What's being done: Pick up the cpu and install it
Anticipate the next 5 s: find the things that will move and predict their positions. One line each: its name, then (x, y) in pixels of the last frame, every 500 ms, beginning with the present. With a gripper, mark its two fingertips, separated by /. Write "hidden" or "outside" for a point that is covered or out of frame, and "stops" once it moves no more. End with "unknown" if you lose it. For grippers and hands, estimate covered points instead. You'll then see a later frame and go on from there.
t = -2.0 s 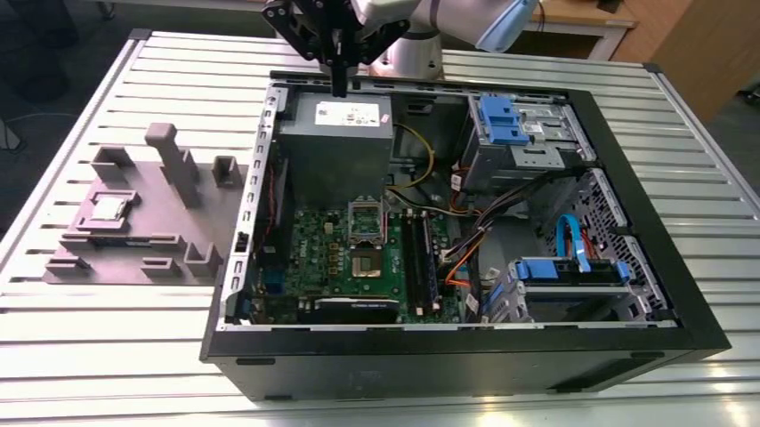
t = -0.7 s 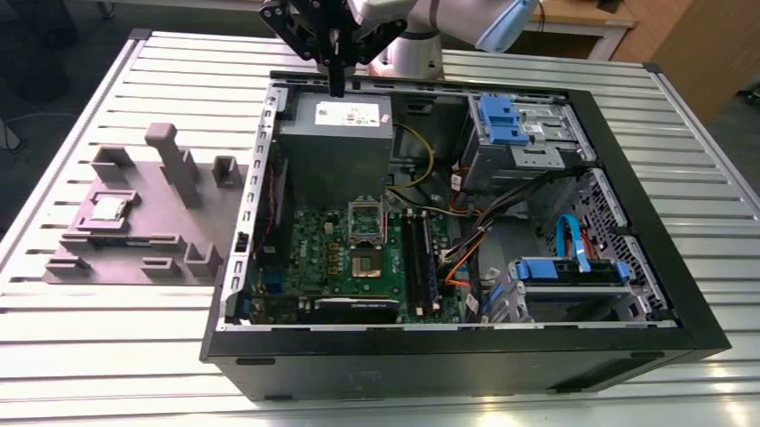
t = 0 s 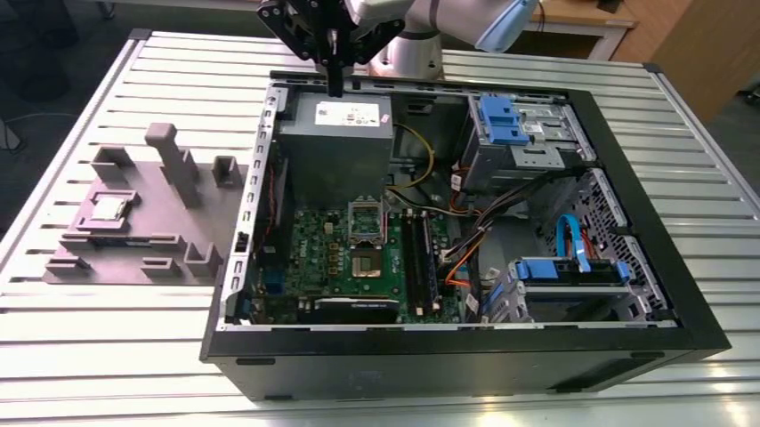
gripper: (338, 92)/(337, 92) (337, 92)/(337, 92) (336, 92)/(336, 92) (334, 92)/(334, 92) (333, 92)/(333, 92) (315, 92)/(315, 92) (314, 92)/(314, 92) (313, 92)/(313, 92) stops

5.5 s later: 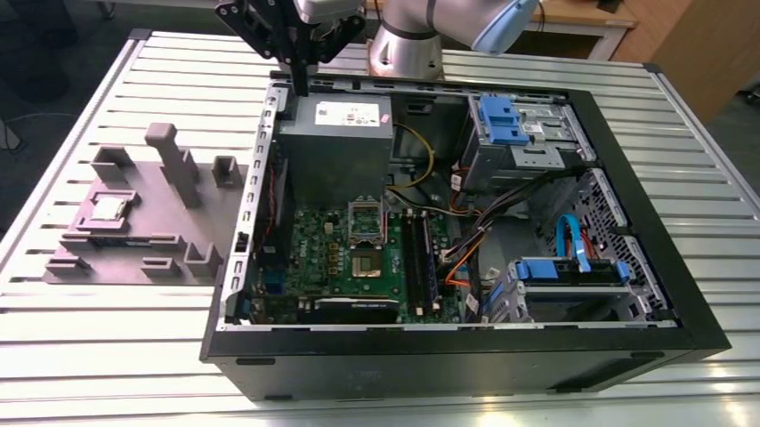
gripper: (304, 92)/(304, 92) (303, 92)/(303, 92) (288, 92)/(288, 92) (286, 92)/(286, 92) (284, 92)/(284, 92) (282, 92)/(282, 92) (281, 92)/(281, 92) stops

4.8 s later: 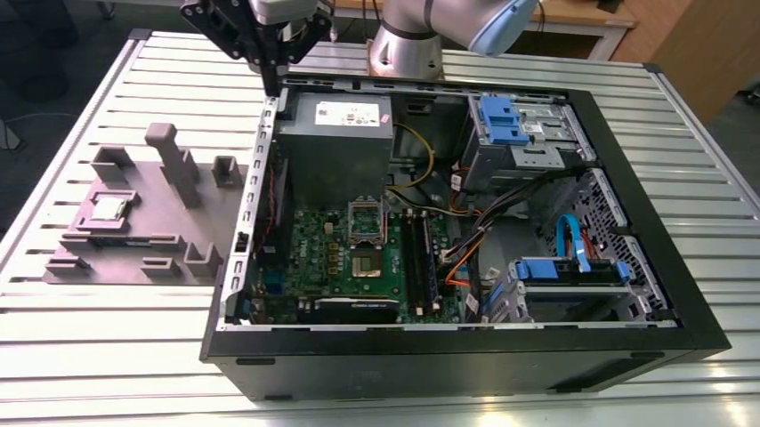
gripper: (276, 93)/(276, 93) (275, 93)/(275, 93) (274, 93)/(274, 93) (273, 93)/(273, 93) (273, 94)/(273, 94) (272, 94)/(272, 94) (269, 94)/(269, 94) (265, 95)/(265, 95) stops

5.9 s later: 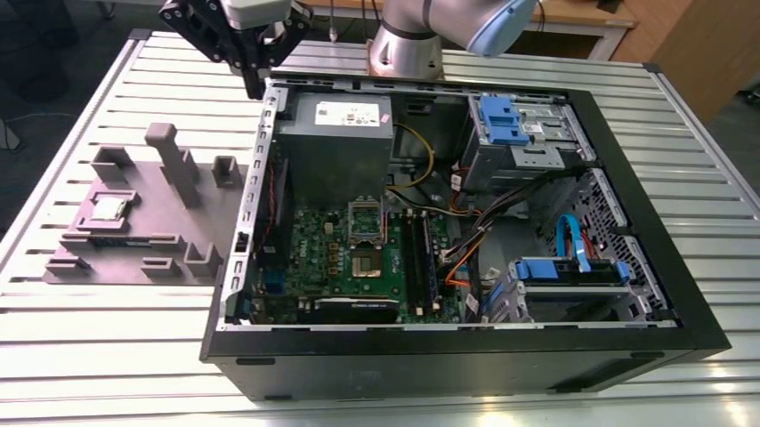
gripper: (259, 96)/(259, 96) (256, 96)/(256, 96) (255, 96)/(255, 96) (254, 96)/(253, 96) (251, 96)/(250, 96) (249, 96)/(249, 96) (246, 95)/(245, 95) (244, 95)/(243, 95) stops

